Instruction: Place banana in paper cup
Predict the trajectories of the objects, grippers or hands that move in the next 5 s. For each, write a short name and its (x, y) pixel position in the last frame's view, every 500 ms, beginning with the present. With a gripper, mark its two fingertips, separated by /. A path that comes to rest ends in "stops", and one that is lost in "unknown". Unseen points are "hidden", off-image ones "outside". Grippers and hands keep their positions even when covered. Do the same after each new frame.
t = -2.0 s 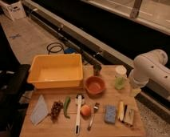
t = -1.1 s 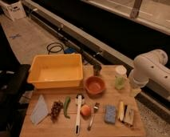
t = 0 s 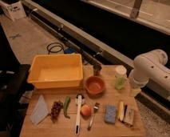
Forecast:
robot's right gripper: (131, 98)/(127, 82) (131, 98)/(127, 82) (126, 99)/(121, 83) (129, 104)/(124, 89) (130, 107)/(126, 93) (127, 105)/(124, 91) (124, 107)/(125, 94) (122, 111)/(126, 98) (121, 110)/(125, 98) (121, 111)/(125, 99) (121, 113)/(125, 101)

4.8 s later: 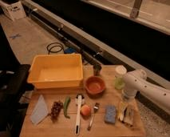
small yellow banana: (121, 111) (121, 112) (121, 113) (122, 111) (120, 105) (117, 92) (115, 75) (113, 66) (118, 62) (122, 57) (122, 58)
wooden brush with black edge: (129, 116) (129, 117) (130, 119) (131, 120) stops
robot's right gripper: (121, 112)/(125, 100) (120, 115)/(124, 104) (122, 112)/(123, 109) (122, 111)/(122, 110) (121, 105)/(121, 104) (117, 93)/(118, 92) (116, 78)/(116, 77) (114, 67)/(114, 66) (116, 67)/(116, 66) (123, 59)/(123, 58) (123, 58)/(124, 57)

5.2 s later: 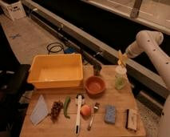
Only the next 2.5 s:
small yellow banana: (122, 59) (121, 61) (123, 63) (121, 69) (129, 77) (136, 87)
white paper cup: (121, 72) (121, 72) (121, 72) (121, 72) (125, 76) (132, 82)
robot's right gripper: (123, 59)/(123, 59) (121, 62)/(123, 60) (120, 66)/(128, 58) (120, 68)/(128, 59) stops

